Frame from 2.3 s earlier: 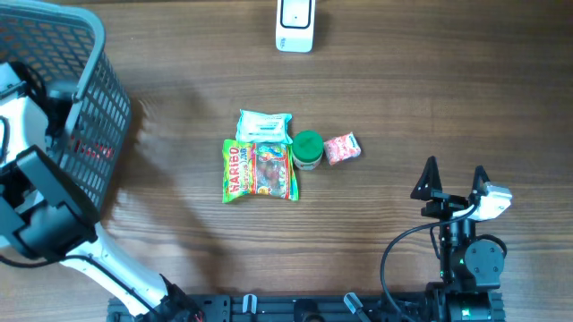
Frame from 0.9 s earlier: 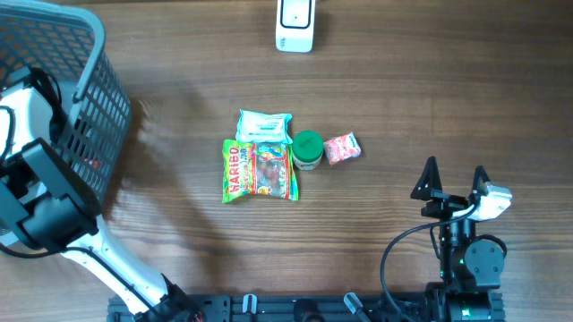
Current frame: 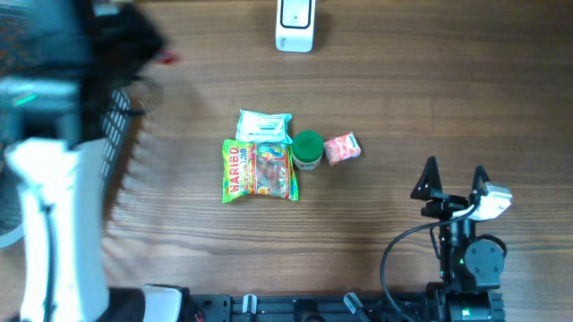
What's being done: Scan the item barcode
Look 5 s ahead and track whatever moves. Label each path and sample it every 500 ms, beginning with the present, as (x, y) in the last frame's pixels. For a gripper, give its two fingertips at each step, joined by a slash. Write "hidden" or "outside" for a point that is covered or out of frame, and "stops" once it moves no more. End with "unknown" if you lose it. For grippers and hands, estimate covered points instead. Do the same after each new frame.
red stick sachet: (154, 55) (352, 107) (384, 146) (382, 157) stops
robot's left gripper: (159, 28)/(159, 28) (358, 99)/(358, 99) (387, 148)/(387, 148) (347, 132)/(390, 137) outside outside (1, 39)/(82, 12) outside outside outside/(11, 250) outside/(21, 242)
robot's right gripper: (432, 158)/(477, 166) (432, 158)/(477, 166) (432, 158)/(477, 166) (432, 158)/(477, 166) (432, 158)/(477, 166) (422, 159)/(464, 164) (393, 168)/(431, 162) (366, 154)/(400, 155) (332, 135)/(354, 164) (313, 132)/(341, 167) (301, 126)/(324, 163)

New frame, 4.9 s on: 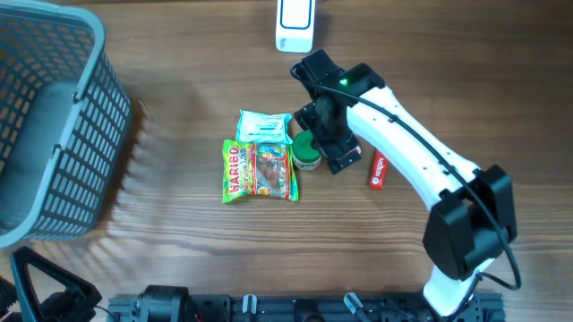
green-lidded jar: (307, 149) (307, 149) (307, 149) (307, 154) (314, 159) (327, 164) hidden hidden hidden hidden hidden
robot's left gripper: outside/(21, 242) outside/(21, 242) outside/(21, 243) outside/(15, 249) outside/(30, 235) (24, 227)/(84, 207) (110, 181)/(146, 160) (128, 187)/(163, 166) (137, 206)/(172, 183) (140, 214)/(175, 190) (140, 214)/(175, 190)
robot's right gripper: (306, 128)/(330, 165) (293, 138)/(315, 172) (295, 143)/(314, 174) (296, 150)/(312, 173) (298, 159)/(320, 173) (317, 168)/(347, 178) (324, 149)/(354, 158) (298, 55)/(328, 64) (282, 18)/(311, 20) (296, 14)/(324, 16) (286, 2)/(312, 4)

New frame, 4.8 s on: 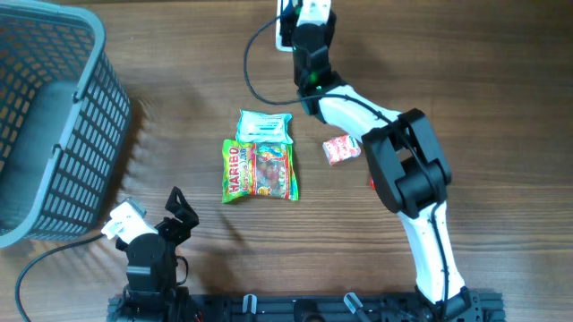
green-lidded jar: hidden (296, 18) hidden hidden (541, 118) (542, 120) (545, 123) stops
robot's right gripper: outside (285, 6)/(311, 8) (310, 6)/(339, 8) (483, 40)/(503, 62) (527, 106)/(535, 131) (535, 111)/(545, 149) (567, 34)/outside (353, 114)/(398, 112) (321, 146)/(359, 139) (320, 148)/(357, 141) (333, 156)/(357, 153)

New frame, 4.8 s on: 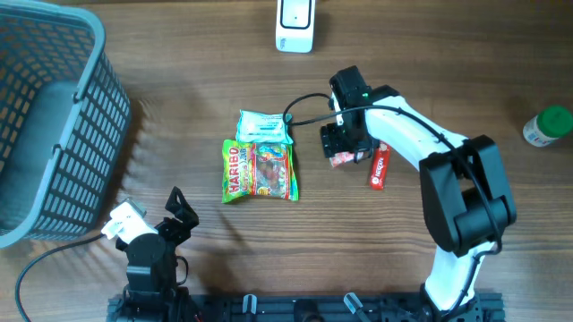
small pink packet: (346, 152) (348, 148) (332, 150) (312, 110) (293, 69) (276, 41) (273, 61) (272, 60) (272, 59) (272, 59) (289, 55)
robot's right gripper: (328, 151)/(356, 147) (332, 147)/(358, 145) (314, 147)/(340, 150) (269, 62)/(298, 61) (259, 26)/(288, 22) outside (270, 15)/(309, 12) (258, 48)/(295, 39) (253, 56)/(288, 42) (261, 70)/(294, 57) (287, 71)/(296, 69)

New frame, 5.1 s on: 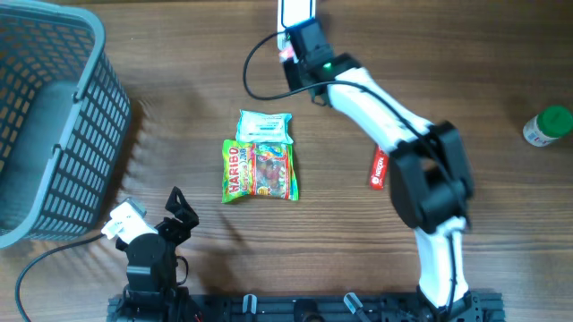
small pink packet: (293, 55) hidden hidden (500, 118) stops
light teal wipes pack: (264, 127) (264, 127) (264, 127) (264, 127) (264, 127) (264, 127) (258, 126) (261, 124) (267, 121) (276, 117) (287, 113)
Haribo candy bag: (260, 171) (260, 171) (260, 171) (260, 171) (260, 171) (260, 171) (260, 171) (260, 177) (260, 185) stops
robot's right gripper: (297, 65)/(307, 62) (419, 69)/(431, 70) (496, 99)/(522, 116) (455, 79)/(494, 103) (314, 120)/(355, 127) (252, 140)/(289, 139) (252, 127)/(287, 127) (262, 133)/(263, 133) (284, 129)/(284, 131) (284, 126)/(284, 128) (286, 123)/(286, 125)

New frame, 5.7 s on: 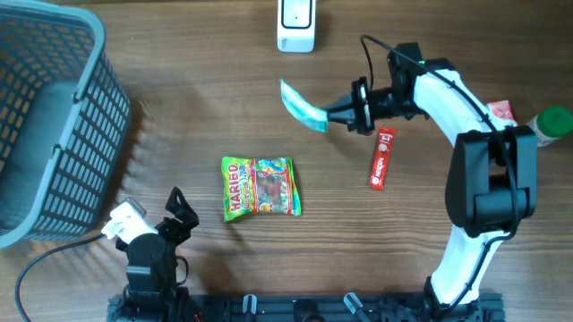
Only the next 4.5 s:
light teal wipes pack: (303, 107) (290, 93) (295, 58) (306, 36) (312, 24) (312, 41) hidden (501, 145) stops
robot's right gripper: (317, 117)/(317, 118) (310, 114)/(311, 114) (306, 67)/(307, 68) (313, 26)/(314, 27) (314, 37)/(314, 38) (318, 57)/(318, 58) (451, 79)/(451, 80) (509, 133)/(510, 138) (488, 96)/(507, 139) (365, 146)/(387, 170)

